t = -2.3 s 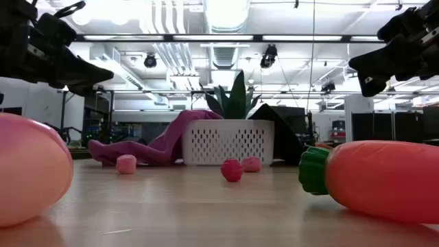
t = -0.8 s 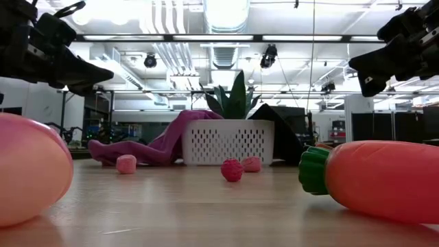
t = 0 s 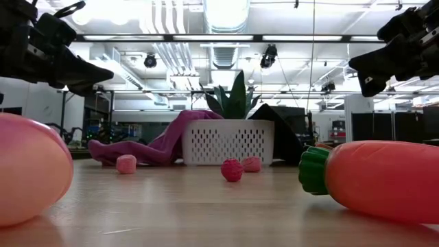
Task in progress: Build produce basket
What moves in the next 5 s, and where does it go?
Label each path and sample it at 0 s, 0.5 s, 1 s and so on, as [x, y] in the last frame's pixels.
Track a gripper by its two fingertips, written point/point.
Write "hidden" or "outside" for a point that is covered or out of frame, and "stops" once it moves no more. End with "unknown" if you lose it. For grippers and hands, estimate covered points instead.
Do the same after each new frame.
black cloth: [276, 134] [276, 134] [276, 134] [276, 134] [276, 134] [276, 134] [276, 134] [276, 134] [276, 134] [276, 133] [279, 123]
robot's left gripper: [108, 81]/[108, 81] [108, 81]/[108, 81] [108, 81]/[108, 81] [109, 80]/[109, 80] [113, 67]/[111, 65] [115, 58]/[111, 55] stops
robot's right gripper: [349, 66]/[349, 66] [349, 66]/[349, 66] [347, 66]/[347, 66] [345, 51]/[345, 52] outside/[342, 3] [318, 11]/[309, 24] [292, 73]/[289, 70] [283, 113]/[284, 104] [275, 123]/[278, 115] [274, 126]/[279, 114] [277, 120]/[277, 119]

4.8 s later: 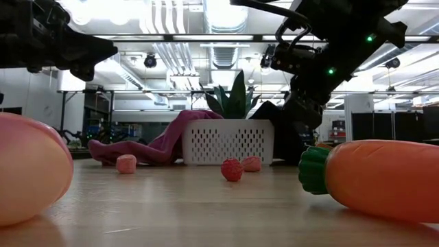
black cloth: [276, 133] [283, 107] [290, 81] [311, 78] [353, 110] [350, 121] [350, 128] [370, 143] stops
robot's left gripper: [115, 56]/[112, 52] [115, 56]/[111, 52] [115, 56]/[111, 52] [115, 56]/[111, 52] [115, 56]/[111, 52] [115, 56]/[111, 52] [115, 56]/[111, 52] [115, 56]/[111, 52] [115, 56]/[111, 52] [122, 64]/[115, 58] [139, 101]/[132, 104]
robot's right gripper: [276, 122]/[278, 117] [272, 102]/[272, 102] [275, 31]/[275, 31] [311, 36]/[311, 36] [339, 68]/[339, 68] [341, 91]/[341, 91] [338, 100]/[341, 97] [305, 72]/[314, 74] outside/[273, 7] [284, 7]/[274, 23] [284, 6]/[274, 22]

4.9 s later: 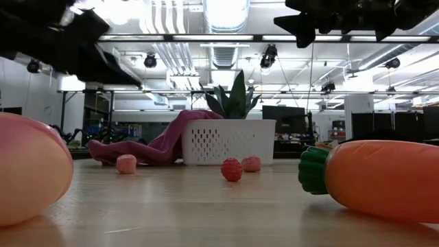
purple cloth: [159, 141] [159, 141] [159, 141] [164, 128] [159, 101] [128, 87] [92, 103] [114, 125] [115, 116] [116, 140] [117, 145]
robot's left gripper: [139, 87]/[133, 88] [129, 126]/[119, 133] [124, 148]/[115, 159] [134, 120]/[134, 120] [126, 35]/[126, 35] [110, 4]/[110, 4] [112, 40]/[112, 40] [114, 74]/[114, 74] [114, 46]/[124, 48] [123, 36]/[133, 39] [153, 15]/outside

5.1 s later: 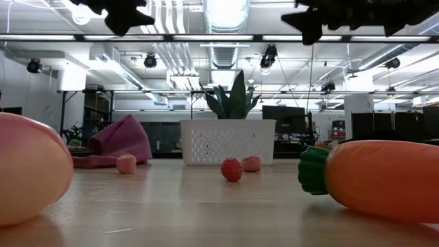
thin yellow toy food: hidden hidden hidden hidden hidden hidden hidden [285, 76] [263, 78] [246, 95] [240, 115]
robot's left gripper: [150, 22]/[143, 7] [137, 26]/[129, 13] [134, 14]/[126, 1] [136, 20]/[128, 8] [136, 20]/[129, 9] [137, 22]/[130, 11] [137, 23]/[130, 11] [137, 24]/[130, 13] stops
robot's right gripper: [293, 2]/[281, 18] [329, 34]/[319, 50] [343, 91]/[337, 102] [360, 134]/[350, 134] [364, 172]/[352, 164] [362, 173]/[356, 169] [346, 165]/[346, 164] [284, 83]/[284, 83] [270, 77]/[270, 77] [243, 104]/[243, 104] [243, 120]/[243, 120]

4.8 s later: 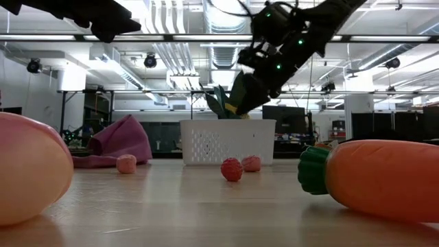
thin yellow toy food: [237, 112] [245, 120] hidden hidden hidden hidden hidden hidden hidden hidden hidden
pink toy fruit chunk: [251, 164] [251, 164] [251, 164] [251, 164] [251, 164] [251, 164] [251, 164] [251, 164] [251, 158] [231, 78] hidden
robot's right gripper: [238, 113]/[238, 113] [248, 120]/[248, 120] [249, 123]/[251, 122] [224, 86]/[228, 92] [250, 94]/[248, 100] [248, 134]/[249, 136] [251, 167]/[251, 165] [249, 167]/[250, 166] [250, 165]/[250, 165] [213, 51]/[213, 52] [238, 97]/[239, 97]

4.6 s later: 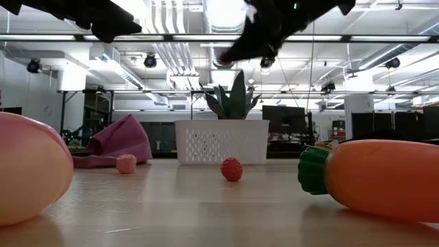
robot's left gripper: [138, 27]/[132, 17] [138, 26]/[131, 16] [138, 26]/[132, 17] [138, 26]/[132, 17] [139, 26]/[132, 17] [140, 30]/[134, 21] [142, 34]/[138, 27] [146, 41]/[142, 36] stops
robot's right gripper: [223, 60]/[224, 60] [239, 105]/[240, 105] [241, 121]/[242, 120] [237, 116]/[242, 115] outside [369, 5]/[374, 28] outside [413, 142]/[424, 146] [396, 178]/[409, 175] [406, 173]/[414, 171] [356, 102]/[363, 105]

